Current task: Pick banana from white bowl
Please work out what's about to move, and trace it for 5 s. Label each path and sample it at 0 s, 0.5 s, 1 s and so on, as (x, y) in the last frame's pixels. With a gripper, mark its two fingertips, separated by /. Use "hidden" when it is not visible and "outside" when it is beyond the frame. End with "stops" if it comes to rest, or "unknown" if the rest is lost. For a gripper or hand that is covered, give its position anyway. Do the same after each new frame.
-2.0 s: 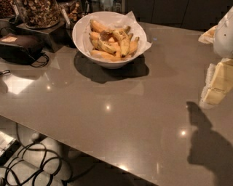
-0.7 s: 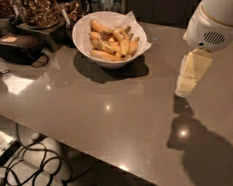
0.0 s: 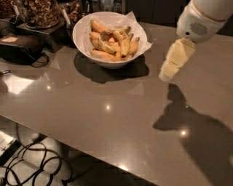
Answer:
robot gripper: (163, 79)/(178, 31) (153, 66)/(170, 23) (146, 61)/(164, 21) (133, 56)/(153, 20) (118, 51)/(141, 19) (116, 48)/(138, 18) (113, 44)/(134, 19) (120, 39)/(131, 27) (121, 38)/(130, 31) (120, 40)/(130, 32) (119, 42)/(130, 34)

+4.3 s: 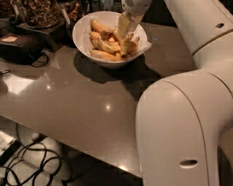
large spotted banana: (123, 41) (123, 42) (123, 42) (124, 42) (128, 41) (132, 40) (139, 35) (142, 32) (140, 33) (141, 34) (142, 39)
bruised spotted banana: (105, 44) (105, 44) (105, 44) (106, 44) (108, 45) (110, 46) (110, 49) (111, 57) (117, 61) stops
robot gripper: (121, 39)/(130, 31) (120, 41)/(130, 33) (118, 43)/(130, 35) (119, 45)/(131, 37) (124, 44)/(133, 37) (129, 44)/(136, 37) (136, 38)/(142, 32) (138, 35)/(143, 30) (137, 36)/(142, 30) (137, 36)/(142, 31) (137, 42)/(142, 36)

